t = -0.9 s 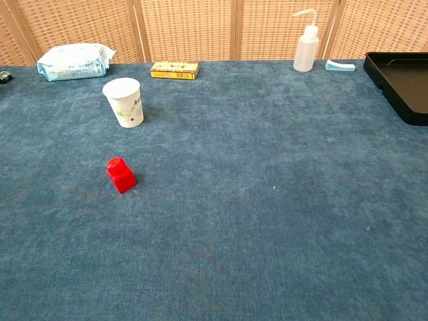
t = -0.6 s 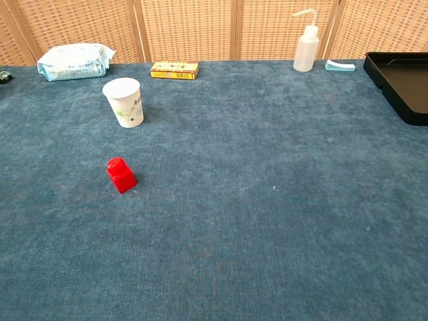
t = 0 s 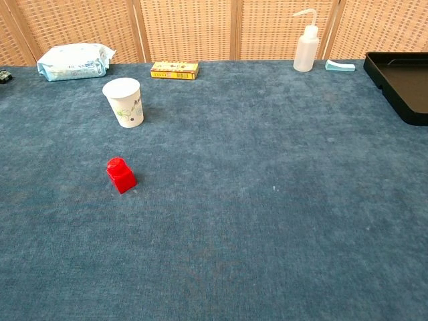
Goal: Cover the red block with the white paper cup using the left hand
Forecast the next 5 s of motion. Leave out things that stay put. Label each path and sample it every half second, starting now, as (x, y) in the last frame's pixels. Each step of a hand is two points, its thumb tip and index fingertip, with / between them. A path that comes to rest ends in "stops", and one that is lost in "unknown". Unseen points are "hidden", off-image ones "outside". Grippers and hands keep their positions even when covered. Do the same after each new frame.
white paper cup: (124, 102) (124, 102) (124, 102) (124, 102) (125, 104) (130, 111) (121, 120) (113, 126) (113, 126) (111, 127) (111, 121)
left robot hand: outside (15, 106)/(57, 55) (74, 101)/(108, 59) (108, 111)/(139, 76) (118, 113)/(140, 88) (123, 117)/(136, 93) (109, 118)/(127, 88) (93, 119)/(124, 88) (111, 132)/(141, 102) (117, 142)/(141, 120) (119, 134)/(139, 114)

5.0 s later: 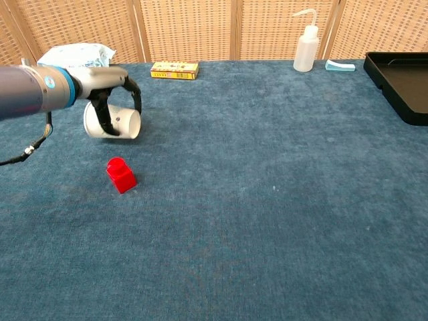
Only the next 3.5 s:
white paper cup: (111, 121) (138, 110) (141, 124) (139, 133) (137, 146) (133, 157) (126, 169) (122, 174)
left robot hand: (119, 134)/(139, 114) (148, 111)/(163, 88) (146, 120)/(165, 95) (143, 130)/(165, 105) (141, 144)/(164, 115) (130, 151)/(156, 118) (114, 149)/(145, 103) (61, 148)/(100, 89)

